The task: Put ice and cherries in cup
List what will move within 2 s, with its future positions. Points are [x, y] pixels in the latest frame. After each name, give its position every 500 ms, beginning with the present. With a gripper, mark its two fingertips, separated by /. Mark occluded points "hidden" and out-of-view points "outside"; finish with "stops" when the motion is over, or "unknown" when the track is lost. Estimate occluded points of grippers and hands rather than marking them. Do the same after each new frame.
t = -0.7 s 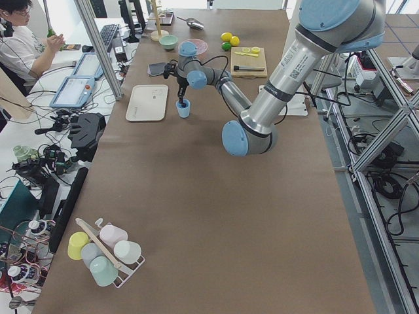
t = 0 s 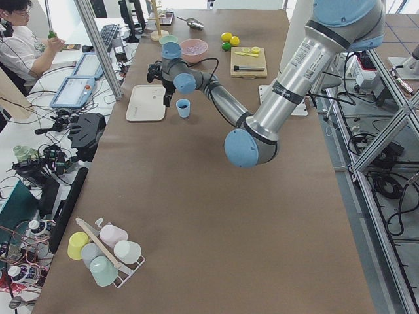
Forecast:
robot's left gripper: [168, 107]/[172, 94] [143, 143]/[152, 127] [146, 183]/[156, 162] [146, 189]/[156, 168] [141, 192]/[152, 171]

